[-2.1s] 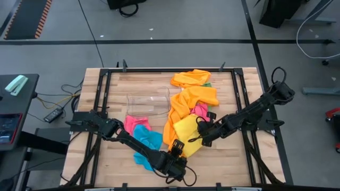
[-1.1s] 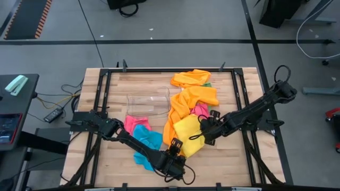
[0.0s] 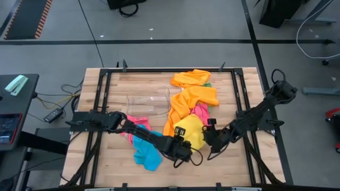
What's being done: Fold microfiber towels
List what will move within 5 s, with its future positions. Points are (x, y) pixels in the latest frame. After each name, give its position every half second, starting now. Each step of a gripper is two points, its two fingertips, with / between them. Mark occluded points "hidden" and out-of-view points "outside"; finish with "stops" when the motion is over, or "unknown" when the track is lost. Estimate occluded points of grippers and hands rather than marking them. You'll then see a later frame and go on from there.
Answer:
yellow microfiber towel: (190, 133) (191, 134) (191, 134) (191, 134) (191, 134) (193, 139) (205, 159) (219, 168) stops
robot's left gripper: (181, 140)/(180, 143) (179, 140)/(178, 142) (178, 141)/(178, 143) (178, 141)/(177, 142) (178, 141)/(177, 142) (178, 143)/(177, 144) (174, 143)/(174, 144) stops
robot's right gripper: (203, 139)/(202, 132) (207, 135)/(206, 129) (202, 147)/(200, 141) (198, 152)/(194, 144) (196, 145)/(193, 139) (197, 147)/(196, 146) (220, 172)/(220, 172) (224, 172)/(223, 172) (218, 166)/(217, 165) (215, 162)/(213, 157) (215, 164)/(211, 157)

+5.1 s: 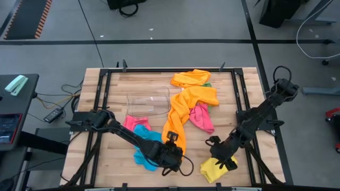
yellow microfiber towel: (218, 167) (216, 166) (214, 164) (200, 144) (199, 142) (199, 142) (199, 143) (199, 143) (200, 144) (202, 146) (204, 148)
robot's left gripper: (176, 146)/(175, 147) (192, 156)/(191, 157) (187, 152)/(187, 153) (184, 150)/(184, 151) (184, 144)/(182, 148) (187, 141)/(181, 142) (192, 142)/(185, 140) (193, 145)/(188, 145) (193, 148)/(193, 148) (194, 151)/(194, 152) (194, 154)/(193, 154)
robot's right gripper: (216, 164)/(212, 158) (218, 170)/(214, 163) (210, 167)/(207, 160) (195, 147)/(192, 141) (202, 150)/(200, 145) (203, 151)/(201, 145) (203, 151)/(200, 146) (202, 151)/(200, 146) (201, 150)/(199, 144) (203, 156)/(201, 150) (204, 154)/(202, 148)

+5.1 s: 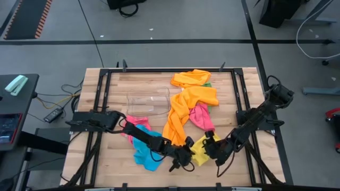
pink microfiber towel: (201, 117) (201, 117) (201, 117) (200, 117) (199, 117) (199, 117) (199, 117) (197, 118) (197, 118) (197, 118) (194, 120)
robot's left gripper: (195, 154)/(194, 155) (197, 153)/(194, 160) (196, 152)/(193, 160) (194, 150)/(191, 156) (193, 149)/(191, 155) (193, 143)/(191, 149) (189, 139)/(188, 145) (188, 141)/(186, 147) (187, 141)/(186, 147) (185, 138)/(184, 144) (182, 141)/(180, 147)
robot's right gripper: (204, 153)/(202, 147) (205, 150)/(203, 144) (211, 150)/(210, 144) (210, 143)/(207, 139) (208, 146)/(205, 141) (206, 148)/(205, 142) (205, 140)/(206, 133) (201, 140)/(197, 134) (203, 148)/(200, 142) (199, 142)/(201, 136) (199, 143)/(199, 137)

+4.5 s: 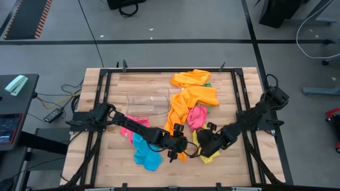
yellow microfiber towel: (206, 144) (205, 144) (205, 143) (205, 143) (205, 143) (212, 152) (208, 144) stops
robot's left gripper: (185, 138)/(184, 144) (182, 141)/(180, 147) (185, 143)/(183, 149) (194, 146)/(190, 153) (191, 146)/(188, 151) (190, 146)/(188, 151) (195, 147)/(193, 153) (197, 146)/(194, 152) (198, 145)/(194, 151) (196, 142)/(195, 145) (195, 136)/(195, 137)
robot's right gripper: (199, 142)/(201, 136) (199, 143)/(199, 137) (199, 144)/(197, 140) (207, 155)/(205, 147) (199, 140)/(201, 134) (208, 151)/(207, 144) (200, 143)/(200, 137) (207, 150)/(207, 143) (208, 152)/(208, 144) (210, 152)/(209, 144) (206, 148)/(206, 140)

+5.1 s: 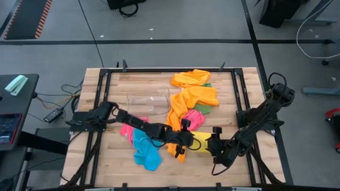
yellow microfiber towel: (206, 142) (204, 141) (203, 141) (202, 140) (202, 139) (204, 151) (205, 162) (204, 163) (201, 157) (197, 151) (196, 150)
robot's left gripper: (194, 135)/(194, 136) (191, 133)/(191, 133) (189, 132)/(188, 133) (187, 130)/(187, 131) (187, 129)/(187, 130) (188, 142)/(188, 143) (193, 157)/(193, 158) (193, 160)/(192, 161) (186, 144)/(186, 145) (182, 134)/(182, 137) (179, 131)/(178, 137)
robot's right gripper: (206, 149)/(205, 140) (205, 146)/(206, 138) (205, 148)/(205, 136) (208, 147)/(209, 136) (208, 140)/(208, 138) (212, 153)/(212, 152) (221, 172)/(221, 171) (218, 161)/(217, 161) (209, 148)/(209, 147) (205, 139)/(206, 134) (206, 137)/(207, 130)

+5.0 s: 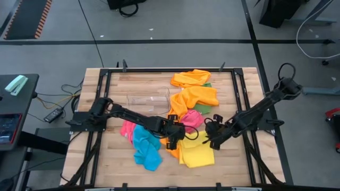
robot's left gripper: (179, 131)/(178, 137) (187, 144)/(184, 151) (185, 141)/(182, 146) (184, 142)/(184, 142) (181, 143)/(181, 143) (183, 142)/(181, 145) (183, 147)/(179, 153) (186, 138)/(184, 145) (183, 139)/(181, 145) (182, 140)/(181, 146) (185, 138)/(184, 145)
robot's right gripper: (206, 137)/(207, 130) (207, 149)/(206, 143) (205, 150)/(205, 144) (204, 151)/(204, 144) (204, 151)/(204, 144) (206, 151)/(205, 144) (206, 151)/(205, 144) (203, 137)/(204, 130) (202, 137)/(203, 129) (203, 137)/(203, 132) (205, 138)/(205, 138)

